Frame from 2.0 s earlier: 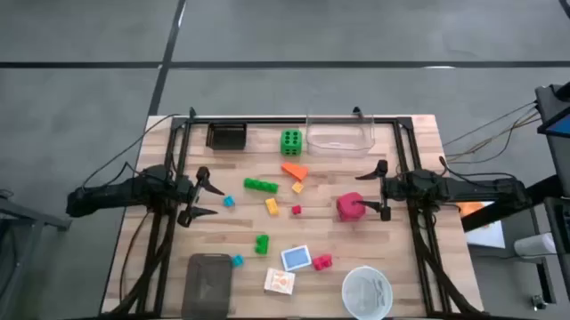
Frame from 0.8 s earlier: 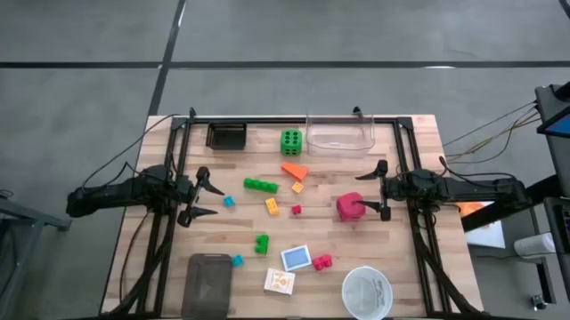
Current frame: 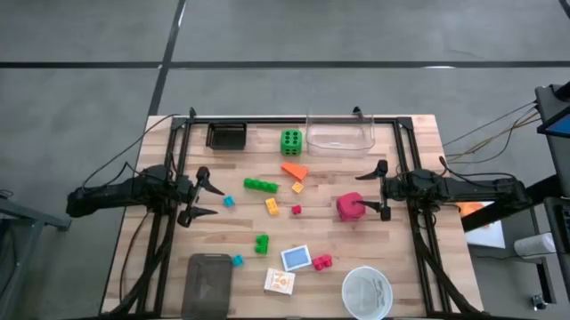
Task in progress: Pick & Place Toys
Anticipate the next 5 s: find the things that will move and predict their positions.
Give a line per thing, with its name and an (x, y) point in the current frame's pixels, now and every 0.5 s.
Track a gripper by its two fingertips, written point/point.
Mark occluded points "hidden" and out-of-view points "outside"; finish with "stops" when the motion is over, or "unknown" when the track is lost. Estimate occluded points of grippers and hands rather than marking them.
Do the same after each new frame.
robot's left gripper: (224, 196)/(218, 213) (224, 195)/(218, 213) (225, 195)/(218, 213) (225, 189)/(220, 207) (225, 186)/(221, 204) (225, 186)/(221, 204) (225, 186)/(221, 204) (226, 187)/(222, 205) (222, 181)/(218, 200) (226, 186)/(222, 204) (226, 186)/(222, 204)

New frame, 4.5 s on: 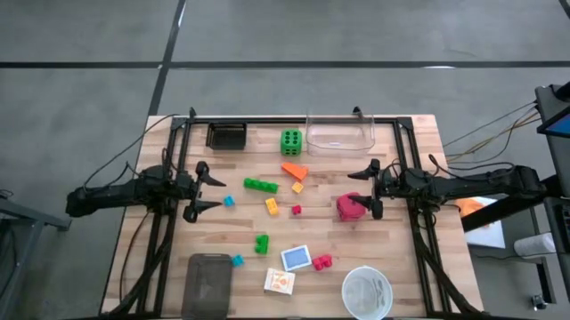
robot's right gripper: (347, 196)/(347, 177) (346, 197)/(347, 176) (347, 197)/(347, 176) (347, 197)/(347, 176) (343, 204)/(341, 184) (344, 211)/(345, 190) (349, 216)/(349, 196) (347, 221)/(346, 200) (347, 220)/(347, 205) (343, 209)/(343, 199) (354, 207)/(354, 203)

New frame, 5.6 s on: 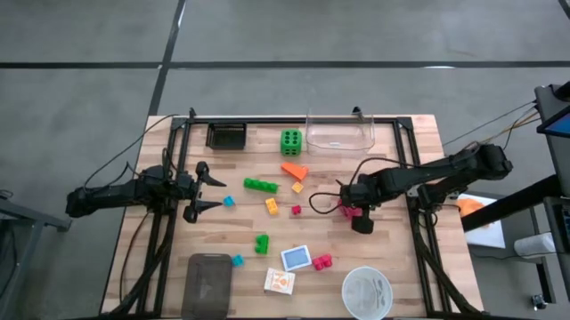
pink foam die: (351, 205) (349, 201) (348, 200) (347, 199) (346, 200) (346, 200) (345, 201) (344, 203) (343, 198) stops
robot's right gripper: (354, 221)/(357, 202) (351, 210)/(354, 197) (352, 209)/(353, 203) (346, 206)/(346, 206) (344, 205)/(344, 205) (344, 199)/(345, 193) (346, 202)/(348, 181) (348, 214)/(349, 191) (346, 207)/(347, 186) (345, 207)/(346, 189) (344, 205)/(345, 190)

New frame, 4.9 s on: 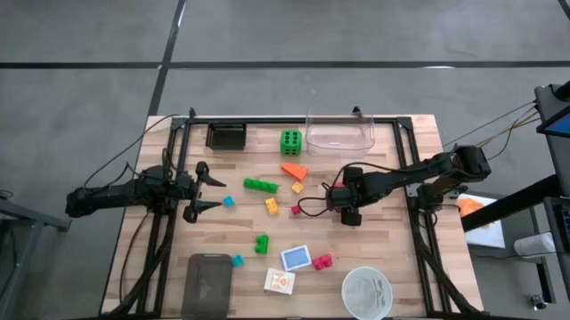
pink foam die: (344, 196) (344, 196) (344, 196) (342, 198) (339, 199) (332, 195) (328, 184) (326, 176) stops
robot's right gripper: (344, 205)/(345, 190) (344, 205)/(345, 191) (341, 206)/(342, 192) (343, 204)/(345, 197) (344, 202)/(346, 196) (337, 199)/(338, 193) (335, 188)/(336, 181) (333, 180)/(334, 174) stops

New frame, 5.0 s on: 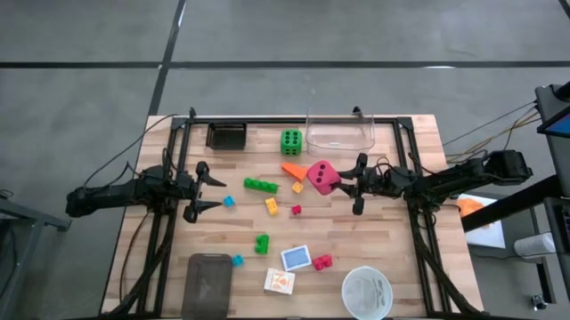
pink foam die: (323, 178) (321, 177) (306, 183) (285, 191) (263, 195) (256, 188) (254, 206) (244, 228) (226, 256) (214, 274) (208, 286)
robot's left gripper: (226, 186)/(222, 204) (226, 186)/(222, 204) (226, 186)/(222, 204) (226, 186)/(222, 204) (226, 178)/(225, 195) (226, 178)/(225, 195) (224, 172)/(225, 189) (221, 170)/(221, 188) stops
robot's right gripper: (331, 182)/(332, 176) (328, 181)/(329, 175) (314, 186)/(315, 181) (293, 193)/(293, 187) (271, 197)/(270, 191) (266, 181)/(265, 176) (267, 211)/(264, 205) (250, 234)/(247, 229) (230, 262)/(226, 257) (226, 265)/(222, 258) (228, 271)/(215, 253)

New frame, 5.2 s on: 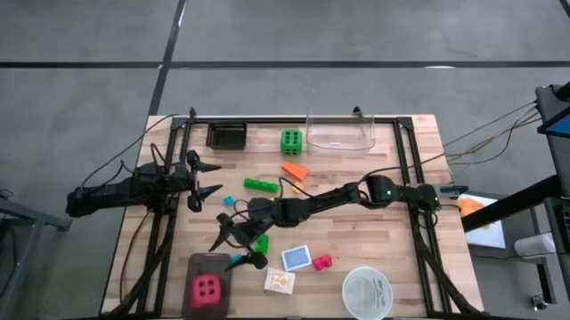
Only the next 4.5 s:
robot's left gripper: (221, 168)/(223, 185) (222, 169)/(224, 186) (226, 171)/(227, 187) (235, 167)/(238, 183) (276, 157)/(279, 174) (286, 139)/(289, 157) (288, 133)/(289, 152) (286, 131)/(287, 150) (286, 136)/(287, 146) (286, 140)/(286, 148)
robot's right gripper: (224, 271)/(211, 252) (231, 253)/(220, 233) (264, 224)/(257, 202) (308, 207)/(306, 185) (320, 206)/(318, 185) stops

